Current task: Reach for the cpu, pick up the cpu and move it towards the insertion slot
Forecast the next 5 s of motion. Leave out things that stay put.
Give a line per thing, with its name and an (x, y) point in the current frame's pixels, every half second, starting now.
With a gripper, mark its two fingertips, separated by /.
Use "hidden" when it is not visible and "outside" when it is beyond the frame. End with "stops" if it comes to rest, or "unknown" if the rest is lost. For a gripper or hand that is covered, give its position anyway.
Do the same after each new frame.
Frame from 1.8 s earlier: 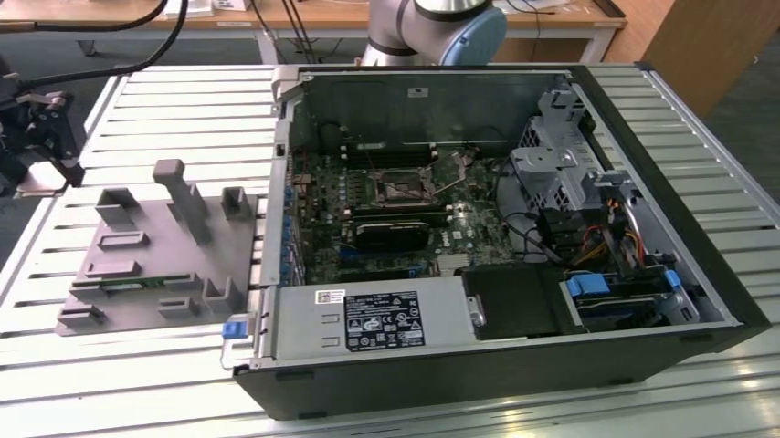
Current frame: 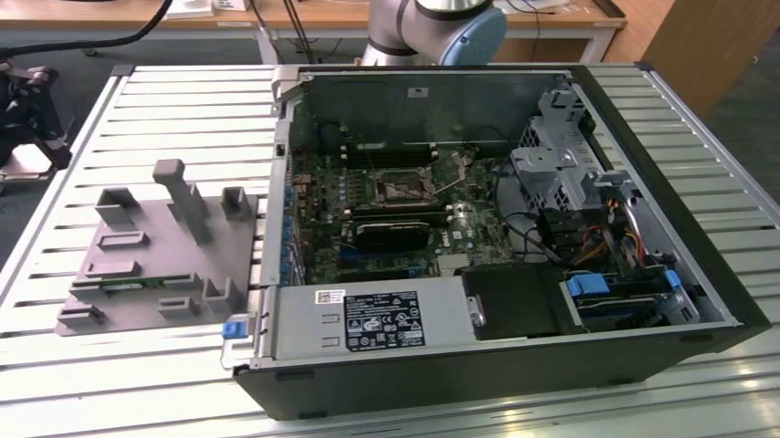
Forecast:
square silver CPU: (26, 162) (21, 156) (17, 151) (13, 145) (8, 140) (3, 133) (0, 126) (0, 118) (4, 114) (22, 114) (37, 114)
gripper: (63, 164)/(15, 166) (59, 158)/(10, 161) (55, 153)/(6, 156) (50, 148)/(1, 150) (46, 142)/outside (40, 135)/outside (33, 126)/outside (28, 119)/outside (41, 117)/outside (61, 117)/(8, 119) (76, 116)/(23, 118)

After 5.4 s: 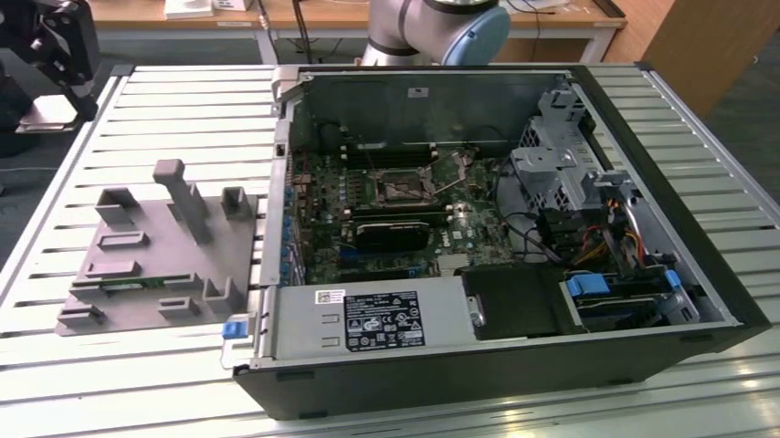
square silver CPU: (49, 113) (59, 113) (69, 113) (80, 113) (91, 112) (101, 112) (113, 112) (127, 111) (141, 110) (156, 110) (173, 109)
gripper: (88, 116)/(36, 118) (97, 115)/(45, 117) (106, 115)/(54, 117) (117, 115)/(66, 117) (127, 115)/(76, 117) (136, 114)/(85, 116) (147, 114)/(96, 116) (157, 114)/(107, 116) (170, 114)/(120, 115) (187, 113)/(137, 115) (205, 112)/(156, 114)

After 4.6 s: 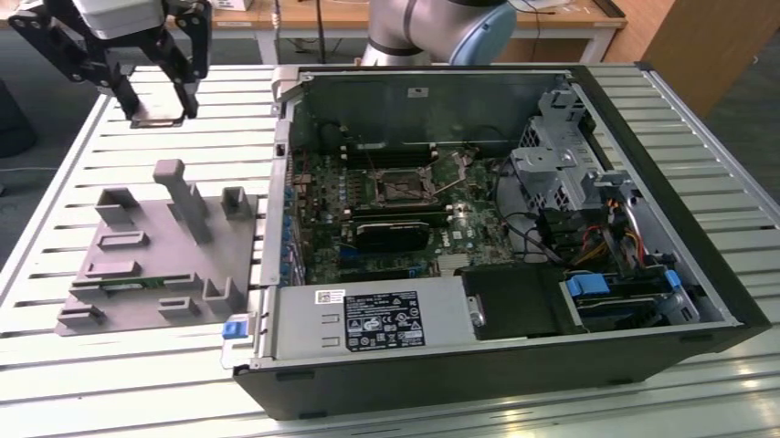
square silver CPU: (158, 109) (177, 108) (195, 107) (212, 106) (229, 104) (245, 102) (261, 101) (276, 99) (290, 97) (303, 96) (317, 94)
gripper: (190, 113)/(141, 115) (208, 112)/(160, 114) (225, 111)/(178, 112) (242, 109)/(195, 111) (258, 108)/(211, 110) (273, 107)/(226, 108) (287, 105)/(242, 107) (302, 103)/(257, 105) (315, 102)/(271, 103) (327, 100)/(284, 102) (339, 99)/(296, 101)

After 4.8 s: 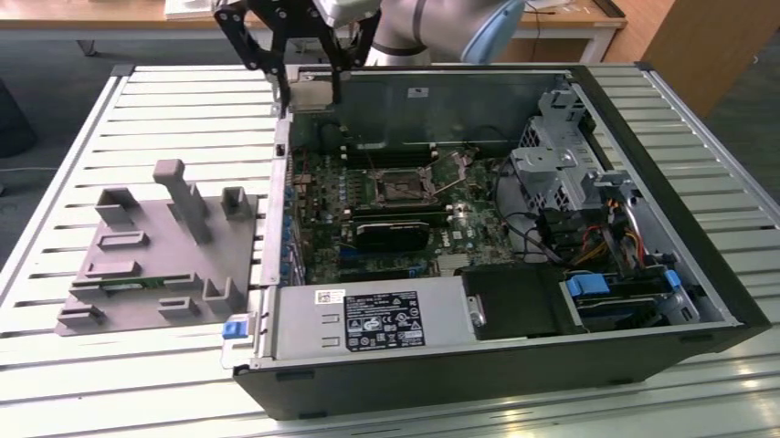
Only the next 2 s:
square silver CPU: (311, 95) (327, 93) (344, 90) (360, 88) (377, 86)
gripper: (335, 100)/(291, 101) (346, 98)/(303, 99) (358, 95)/(316, 97) (371, 92)/(330, 94) (387, 91)/(346, 93)

